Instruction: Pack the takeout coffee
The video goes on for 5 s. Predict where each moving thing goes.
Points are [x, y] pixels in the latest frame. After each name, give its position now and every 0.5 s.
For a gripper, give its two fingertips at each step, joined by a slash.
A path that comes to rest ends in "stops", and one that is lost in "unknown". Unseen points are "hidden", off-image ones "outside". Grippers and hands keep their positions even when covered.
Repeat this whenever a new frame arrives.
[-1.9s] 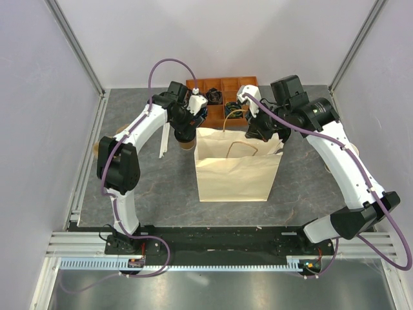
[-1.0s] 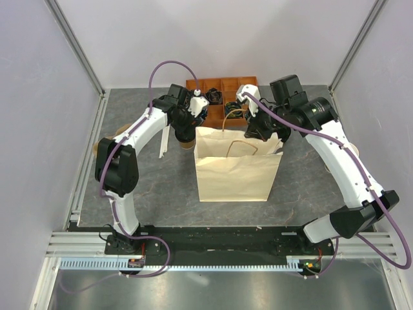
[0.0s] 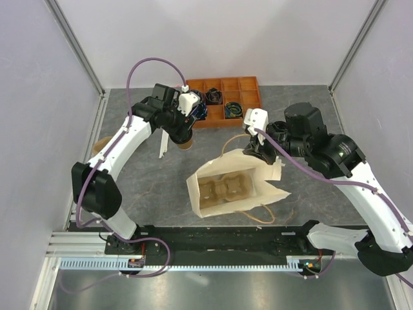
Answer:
paper bag with handles: [234, 184] [233, 173] [230, 164] [230, 165] [231, 162] [230, 154] [230, 155] [232, 161] [232, 166] [232, 175] [231, 177]
coffee cup with black lid: [183, 138] [182, 133] [180, 129] [176, 129] [174, 131] [170, 134] [181, 146] [210, 150] [219, 161] [220, 167] [217, 169]
brown pulp cup carrier: [224, 189] [226, 182] [225, 171] [223, 172] [227, 165] [230, 153] [227, 155] [228, 158] [228, 169] [227, 170] [228, 164]
robot's left gripper: [176, 126]/[188, 137] [171, 123]/[184, 132] [166, 118]/[180, 126] [160, 122]/[174, 134] [156, 122]/[171, 134] [150, 123]/[166, 134] [166, 135]/[177, 154] [200, 138]/[205, 162] [215, 154]/[216, 176] [217, 159]/[216, 180] [212, 164]/[211, 184]
robot's right gripper: [244, 150]/[244, 150] [245, 135]/[245, 135] [245, 132]/[245, 132] [246, 138]/[246, 138] [247, 131]/[247, 131] [246, 131]/[246, 131] [243, 141]/[243, 141] [242, 145]/[242, 145] stops

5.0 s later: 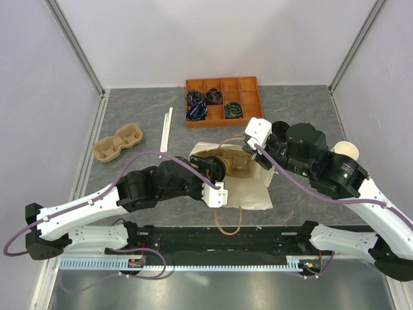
paper bag with handles: [231, 176] [230, 181] [228, 188] stops
coffee cup with black lid: [217, 168] [217, 175] [222, 179] [225, 181] [228, 181] [231, 178] stops
brown pulp cup carrier: [228, 163] [228, 170] [225, 175] [223, 177] [220, 177] stops
robot's left gripper: [213, 162]/[212, 182] [215, 168]/[213, 187] [222, 176]/[219, 193] [227, 176]/[223, 194] [230, 179]/[225, 195] [232, 169]/[230, 187] [233, 170]/[231, 189] [236, 173]/[233, 191] [235, 170]/[233, 188] stops
robot's right gripper: [244, 147]/[244, 147] [241, 154]/[241, 154] [238, 156]/[238, 156] [237, 158]/[237, 158] [235, 161]/[235, 161] [236, 163]/[236, 163] [236, 163]/[236, 163] [235, 164]/[235, 164] [235, 162]/[235, 162] [233, 159]/[233, 159] [232, 160]/[232, 160]

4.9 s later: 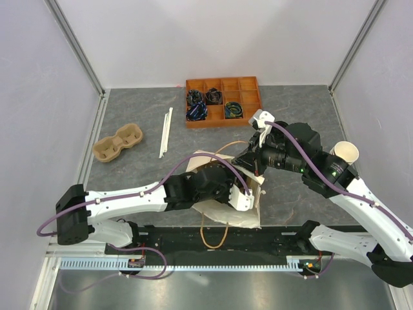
paper bag with handles: [225, 189] [227, 185] [232, 175] [231, 174] [230, 176] [228, 181] stops
robot's right gripper: [232, 160]/[232, 160] [232, 159]/[232, 159] [231, 161]/[237, 154] [233, 162]/[243, 148] [238, 156]/[238, 156] [234, 159]/[234, 159] [232, 158]/[232, 158] [232, 157]/[232, 157] [231, 156]/[231, 156] stops

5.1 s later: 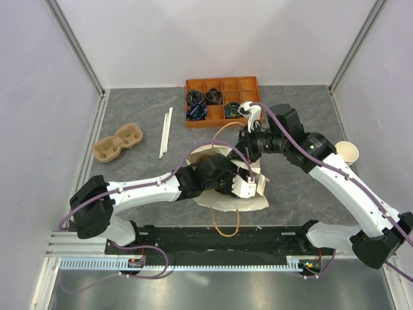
paper bag with handles: [227, 179] [228, 165] [229, 156] [229, 149] [230, 145] [231, 143] [229, 143] [226, 141] [226, 142] [225, 144] [224, 145]
coffee cup with black lid: [231, 172] [232, 167] [231, 163] hidden hidden hidden hidden hidden hidden hidden [232, 159]
brown pulp cup carrier: [220, 169] [221, 165] [221, 163] [221, 161] [221, 158] [221, 158] [221, 158] hidden hidden hidden hidden
robot's left gripper: [236, 163]/[234, 181] [235, 159]/[233, 177] [235, 156]/[233, 173] [236, 150]/[234, 167] [237, 147]/[235, 164] [237, 146]/[235, 162] [236, 145]/[234, 162] [236, 145]/[234, 163] [235, 142]/[234, 164] [235, 139]/[233, 161] [234, 137]/[232, 160]
robot's right gripper: [228, 156]/[228, 156] [228, 147]/[232, 144] [229, 134]/[244, 127] [233, 120]/[249, 113] [241, 108]/[257, 103] [245, 105]/[261, 100] [246, 113]/[261, 107] [250, 119]/[256, 116] [253, 117]/[253, 117] [253, 119]/[253, 119] [254, 121]/[254, 121]

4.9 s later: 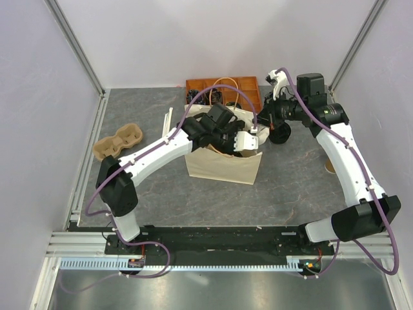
robot's left gripper: [234, 138]/[233, 161] [233, 133]/[232, 157] [231, 125]/[232, 150] [222, 102]/[231, 130] [192, 77]/[212, 94] [158, 89]/[175, 90] [163, 119]/[172, 119] [165, 125]/[172, 125] [165, 127]/[172, 127] [165, 132]/[171, 132] [162, 122]/[166, 122]
robot's right gripper: [253, 120]/[253, 120] [253, 121]/[253, 121] [254, 121]/[254, 121] [254, 122]/[254, 122] [254, 126]/[254, 126] [253, 130]/[253, 130] [253, 131]/[253, 131] [255, 136]/[255, 136] [257, 139]/[257, 139] [258, 138]/[258, 138] [257, 134]/[257, 134]

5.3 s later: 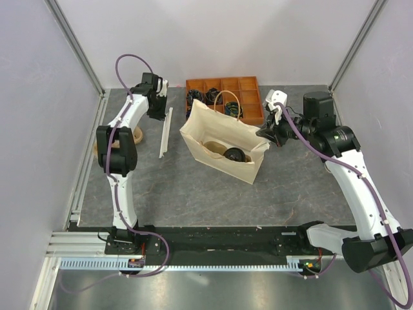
paper bag with handles: [224, 143] [225, 141] [225, 141] [226, 140] [227, 139] [229, 136] stops
white wrapped straw: [163, 136] [163, 136] [162, 136] [157, 134] [156, 113] [168, 71] [199, 53] [240, 81] [238, 114] hidden hidden
robot's left gripper: [161, 119]/[164, 119] [163, 118]/[166, 118] [163, 121]/[165, 121] [162, 122]/[162, 122] [161, 98]/[161, 98] [167, 41]/[167, 41] [205, 30]/[205, 30] [249, 70]/[249, 70] [249, 107]/[249, 107] [242, 106]/[242, 114] [211, 60]/[222, 79]
robot's right gripper: [257, 132]/[257, 132] [257, 131]/[257, 131] [257, 129]/[257, 129] [256, 129]/[256, 129] [255, 130]/[258, 125] [253, 127]/[263, 113] [253, 116]/[270, 100] [261, 106]/[282, 95] [267, 108]/[289, 98] [265, 110]/[287, 101] [262, 106]/[284, 98]

